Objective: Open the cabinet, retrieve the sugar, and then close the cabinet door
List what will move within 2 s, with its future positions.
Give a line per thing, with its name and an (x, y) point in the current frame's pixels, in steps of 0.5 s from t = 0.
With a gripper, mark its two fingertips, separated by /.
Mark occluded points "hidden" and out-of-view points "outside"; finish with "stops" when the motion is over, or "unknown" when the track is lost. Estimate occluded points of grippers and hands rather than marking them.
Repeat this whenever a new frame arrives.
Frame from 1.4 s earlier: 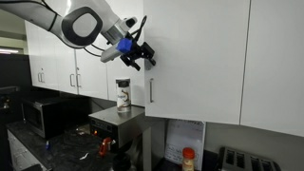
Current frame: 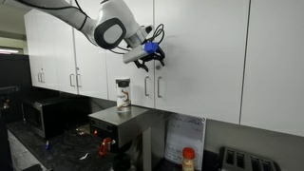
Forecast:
gripper: (163, 65)/(149, 71) (166, 71)/(151, 77) (156, 78)/(140, 82) (140, 81)/(125, 85) (122, 78)/(109, 81)

